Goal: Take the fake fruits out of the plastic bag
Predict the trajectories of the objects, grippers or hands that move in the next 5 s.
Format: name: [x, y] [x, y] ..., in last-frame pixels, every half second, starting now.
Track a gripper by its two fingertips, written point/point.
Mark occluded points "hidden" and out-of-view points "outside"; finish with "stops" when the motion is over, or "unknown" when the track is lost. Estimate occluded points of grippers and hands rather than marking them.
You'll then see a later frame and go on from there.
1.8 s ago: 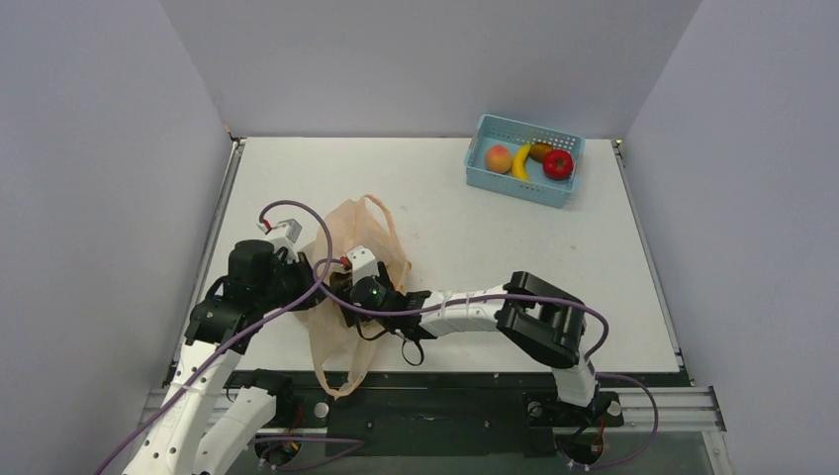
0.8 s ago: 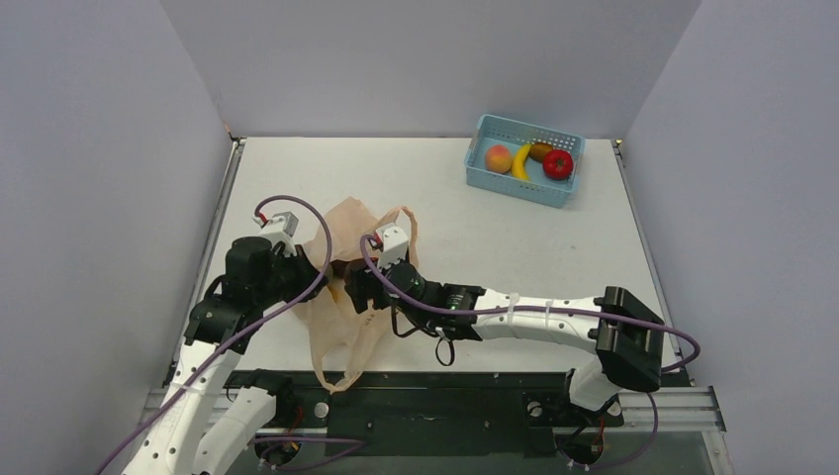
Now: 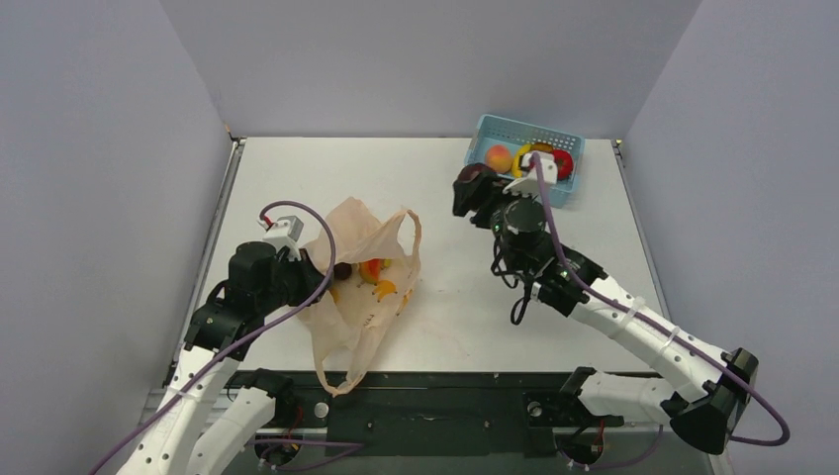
dark red fake fruit: [476, 177] hidden hidden [530, 169] stops
robot's right gripper: [456, 184]/[488, 190] [533, 138]/[557, 155] [527, 140]/[550, 155] [520, 145]/[552, 161] [503, 166]/[539, 181] [438, 291]/[470, 288] [365, 303]/[391, 289] [354, 301]/[372, 293] [354, 290]/[371, 284] [357, 281]/[367, 278] [362, 278]/[366, 277]

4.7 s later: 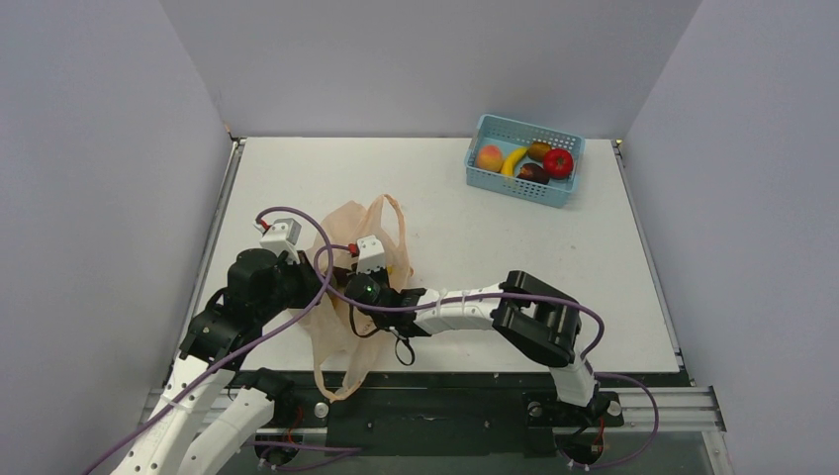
green fake melon: hidden [343, 287] [358, 294] [364, 299] [364, 295] [382, 270] [455, 230] [509, 198] [535, 134] [505, 125] [502, 137]
robot's right gripper: [361, 279]/[365, 278] [363, 277]/[367, 275] [371, 270]/[376, 269] [377, 273]/[382, 271] [380, 269]/[384, 268] [396, 240]/[401, 239] [493, 193]/[498, 193] [540, 166]/[545, 167] [554, 99]/[558, 100] [528, 135]/[532, 137] [527, 144]/[548, 150]

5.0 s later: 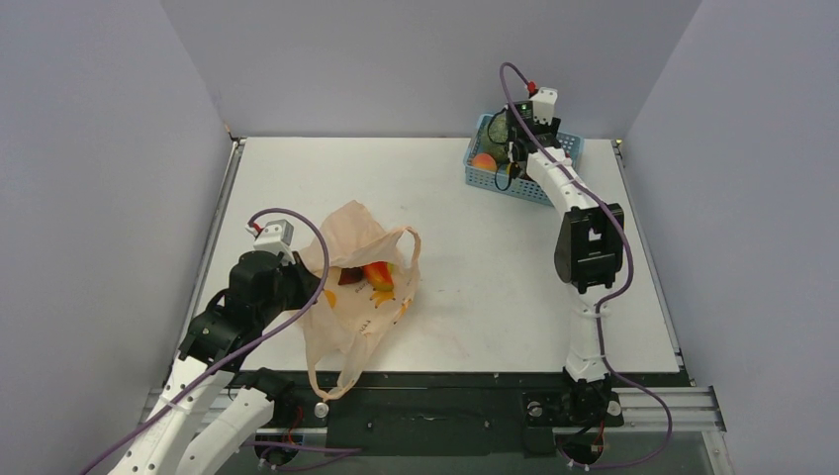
robot's right gripper: [527, 146]/[545, 150] [529, 164]/[565, 176] [439, 283]/[474, 276] [357, 315]/[386, 294] [352, 296]/[376, 279] [351, 290]/[377, 275] [363, 288]/[388, 274] [367, 281]/[383, 272] [365, 284]/[380, 275] [364, 294]/[379, 283] [366, 303]/[382, 292]

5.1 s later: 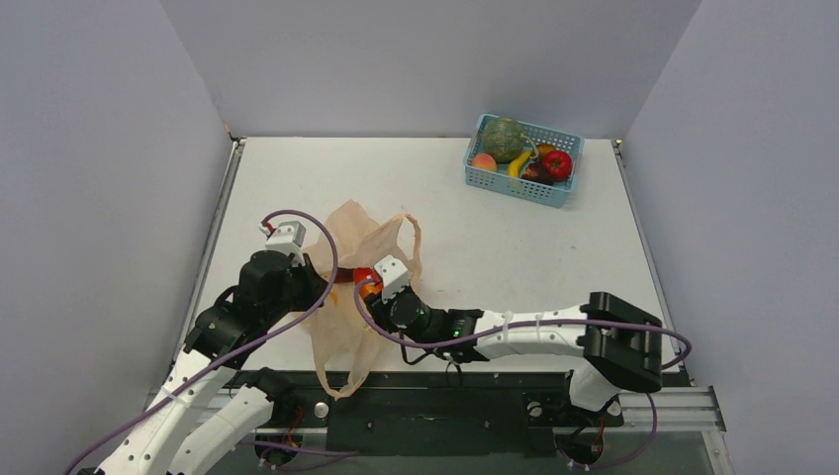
red-orange fake mango: [368, 283] [428, 275] [522, 226] hidden hidden hidden [543, 154] stops
robot's right gripper: [369, 306]/[385, 294] [426, 302]/[442, 291] [510, 243]/[530, 245] [538, 156]/[554, 163] [534, 146]/[549, 152] [528, 150]/[556, 162] [504, 193]/[535, 204] [448, 285]/[478, 284] [371, 313]/[397, 305] [331, 299]/[353, 295] [322, 288]/[347, 285]

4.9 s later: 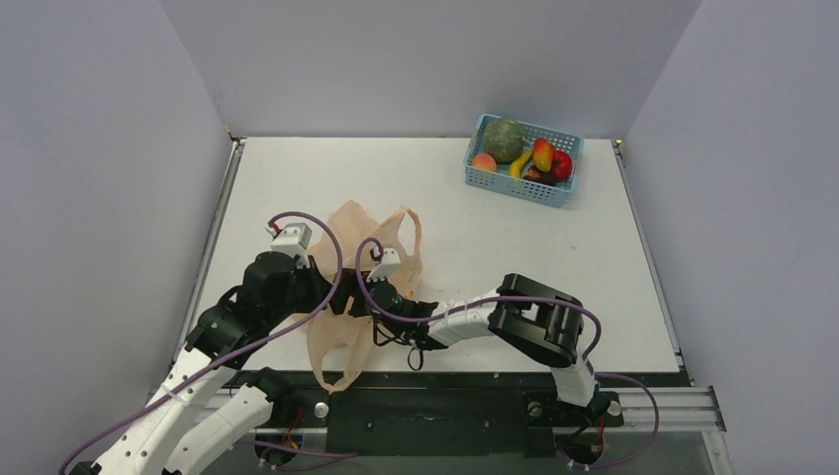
small dark brown fake fruit: [346, 274] hidden hidden hidden hidden [367, 273] [381, 276] [413, 258] [446, 237] hidden hidden
robot's right gripper: [326, 292]/[348, 289] [323, 289]/[350, 286] [341, 273]/[369, 272] [324, 271]/[355, 267] [334, 271]/[353, 269] [356, 279]/[375, 273] [372, 285]/[390, 277] [401, 264]/[420, 258] [469, 221]/[489, 223] [506, 190]/[524, 197] [522, 168]/[539, 176]

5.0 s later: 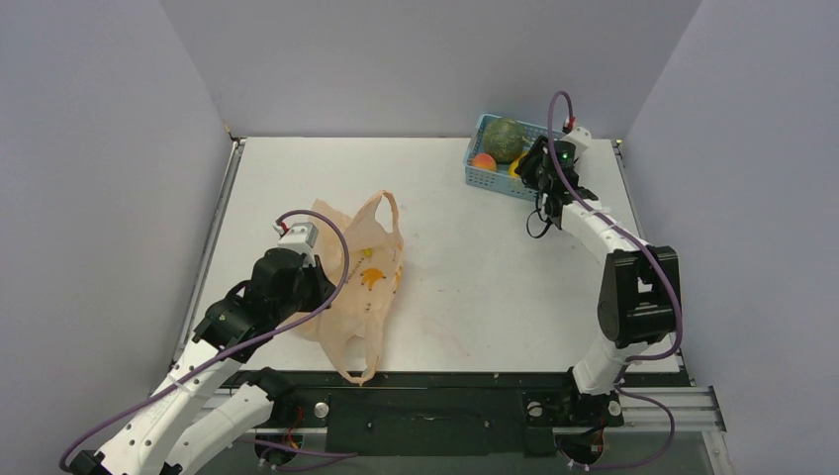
peach-coloured plastic bag: [353, 281] [353, 281] [353, 281] [353, 281] [353, 281] [353, 281] [353, 281] [353, 281] [353, 281] [354, 282] [374, 286]
robot's left gripper: [333, 287]/[335, 287] [333, 287]/[335, 287] [334, 287]/[335, 287] [334, 287]/[335, 287] [335, 288]/[336, 288] [335, 288]/[336, 289] [336, 289]/[337, 289] [335, 289]/[337, 289] [335, 289]/[336, 289] [342, 288]/[343, 288] [397, 262]/[398, 262]
robot's right gripper: [522, 163]/[538, 171] [527, 141]/[543, 149] [528, 139]/[553, 148] [526, 143]/[558, 152] [512, 146]/[546, 151] [501, 147]/[537, 153] [449, 224]/[484, 225] [417, 279]/[448, 274] [378, 307]/[406, 296] [358, 295]/[372, 290] [372, 287]/[385, 286]

